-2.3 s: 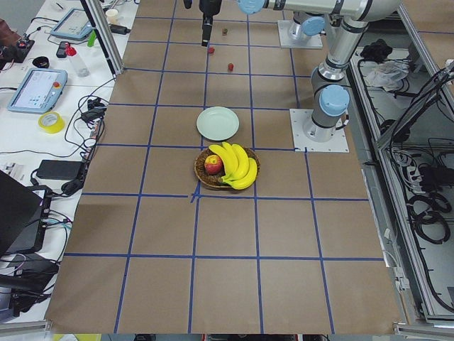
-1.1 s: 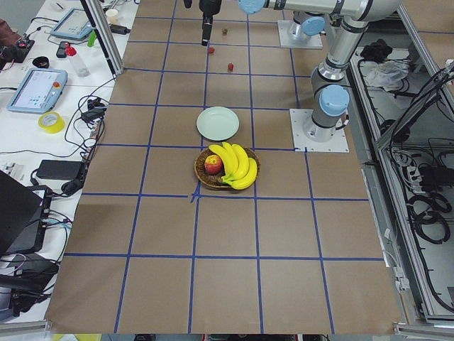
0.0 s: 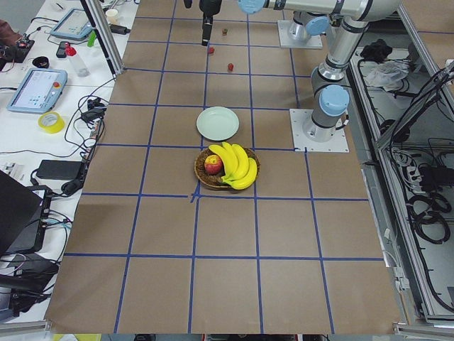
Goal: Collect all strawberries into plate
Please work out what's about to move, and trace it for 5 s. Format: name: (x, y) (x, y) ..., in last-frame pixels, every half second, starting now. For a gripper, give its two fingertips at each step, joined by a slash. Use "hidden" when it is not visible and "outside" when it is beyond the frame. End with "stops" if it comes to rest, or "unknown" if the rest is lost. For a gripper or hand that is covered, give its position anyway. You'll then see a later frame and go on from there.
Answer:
red strawberry: (231, 67) (231, 67) (231, 67) (231, 67) (231, 67) (228, 69) (226, 71) (223, 73) (223, 76) (222, 79) (222, 82)
robot's right gripper: (217, 4)/outside (223, 41)/(225, 30) (228, 63)/(231, 54) (230, 69)/(233, 60) (232, 71)/(234, 65) (232, 71)/(233, 67) (227, 70)/(228, 66) (226, 79)/(227, 76) (225, 85)/(227, 81) (217, 72)/(219, 64) (208, 54)/(208, 46)

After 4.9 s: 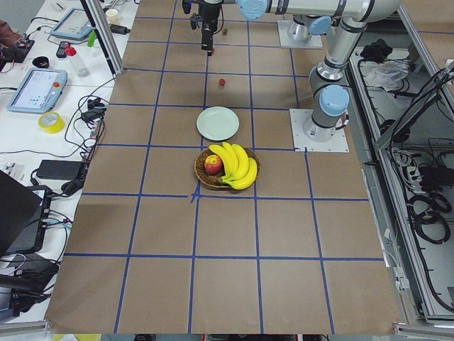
red strawberry: (222, 82) (222, 82) (222, 82) (222, 82) (222, 82) (222, 82) (220, 81) (217, 81) (213, 90) (209, 104) (209, 115)
robot's left gripper: (204, 50)/(205, 35) (204, 62)/(205, 46) (207, 70)/(209, 56) (212, 77)/(214, 64) (219, 86)/(221, 74) (221, 89)/(223, 77) (221, 88)/(222, 79) (220, 86)/(221, 81) (211, 93)/(212, 87) (208, 110)/(209, 105) (209, 124)/(210, 119)
robot's right gripper: (210, 58)/(210, 49) (209, 52)/(208, 43) (212, 56)/(211, 47) (213, 55)/(212, 48) (213, 54)/(212, 50) (210, 52)/(210, 48) (209, 53)/(210, 50) (211, 56)/(212, 53) (217, 67)/(218, 64) (222, 83)/(223, 81) (218, 83)/(220, 78)

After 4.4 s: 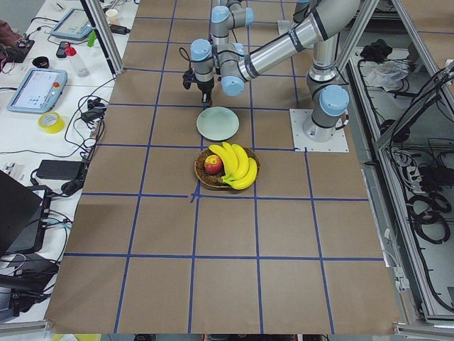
red strawberry: (209, 103) (209, 113) (210, 123) (211, 132) stops
red strawberry: hidden hidden hidden hidden hidden (218, 84) (212, 85) (207, 86) (205, 97) (206, 116) (206, 118)
robot's left gripper: (208, 107)/(209, 102) (208, 123)/(209, 117) (207, 127)/(209, 117) (205, 108)/(206, 96) (215, 91)/(213, 80) (221, 89)/(218, 79) (222, 89)/(220, 83) (211, 86)/(211, 82) (204, 106)/(205, 101) (207, 126)/(208, 121) (206, 132)/(209, 121)
robot's right gripper: (222, 81)/(223, 79) (219, 85)/(221, 80) (211, 57)/(214, 48) (212, 36)/(213, 28) (219, 33)/(220, 25) (224, 37)/(225, 29) (225, 36)/(226, 32) (222, 34)/(223, 30) (216, 48)/(218, 45) (222, 78)/(224, 75) (222, 83)/(225, 78)

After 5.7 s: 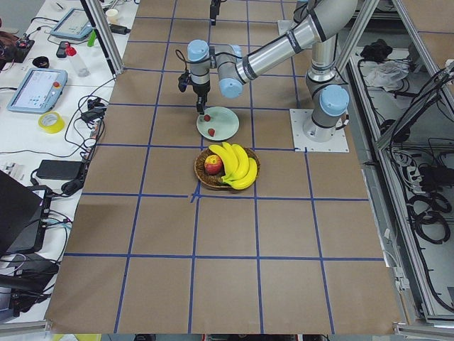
red strawberry: hidden hidden hidden (223, 84) (219, 84) (215, 85) (210, 91) (204, 109) (214, 117) (223, 126) (227, 130)
robot's left gripper: (203, 115)/(205, 103) (212, 92)/(212, 81) (222, 87)/(221, 77) (223, 90)/(222, 81) (223, 88)/(222, 84) (221, 85)/(221, 80) (208, 94)/(209, 89) (202, 113)/(203, 108) (208, 123)/(209, 116) (208, 121)/(209, 109) (205, 85)/(206, 73)
robot's right gripper: (214, 28)/(217, 19) outside outside outside outside outside outside outside outside stops

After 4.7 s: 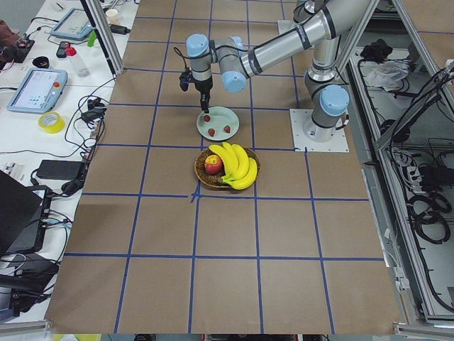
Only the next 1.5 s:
robot's left gripper: (207, 112)/(208, 99) (204, 65)/(205, 52) (203, 47)/(204, 34) (202, 51)/(202, 37)

